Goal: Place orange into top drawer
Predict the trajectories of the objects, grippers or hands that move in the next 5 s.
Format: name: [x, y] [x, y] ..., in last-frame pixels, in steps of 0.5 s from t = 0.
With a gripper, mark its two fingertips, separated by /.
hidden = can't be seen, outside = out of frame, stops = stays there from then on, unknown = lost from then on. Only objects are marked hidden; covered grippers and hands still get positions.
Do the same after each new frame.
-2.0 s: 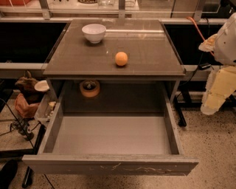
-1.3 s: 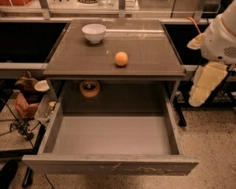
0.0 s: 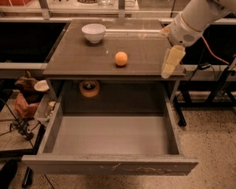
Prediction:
robot gripper with yellow fingers: [165, 76]/[160, 33] [157, 69]/[152, 29] [149, 66]/[143, 28] [143, 66]/[136, 31] [137, 67]/[130, 33] [133, 67]/[126, 35] [131, 68]/[124, 36] [128, 69]/[120, 39] [125, 70]/[118, 42] [123, 69]/[116, 46] [119, 65]/[115, 51]

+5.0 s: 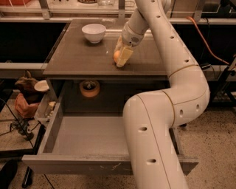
orange: [120, 57] [120, 52] [125, 49] [129, 46] [133, 40] [137, 34] [139, 41] [134, 59] [131, 65] [131, 73] [131, 89]
robot gripper with yellow fingers: [119, 65]/[115, 51] [119, 60]/[116, 48] [123, 57]/[120, 45] [127, 54]/[124, 41] [130, 49]/[128, 34] [133, 44]/[132, 27] [134, 51]/[135, 33] [129, 69]/[129, 51] [126, 75]/[127, 58] [125, 82]/[127, 66] [125, 97]/[128, 82]

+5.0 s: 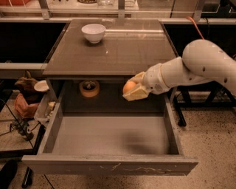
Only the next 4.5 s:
orange: [131, 89] [128, 96] [125, 102] [122, 110] [120, 116] [118, 120] [118, 123] stops
robot gripper with yellow fingers: [125, 97]/[128, 82] [123, 105]/[126, 89] [121, 110]/[124, 95] [118, 117]/[121, 103] [115, 123]/[118, 110] [113, 128]/[117, 114] [114, 130]/[117, 117] stops

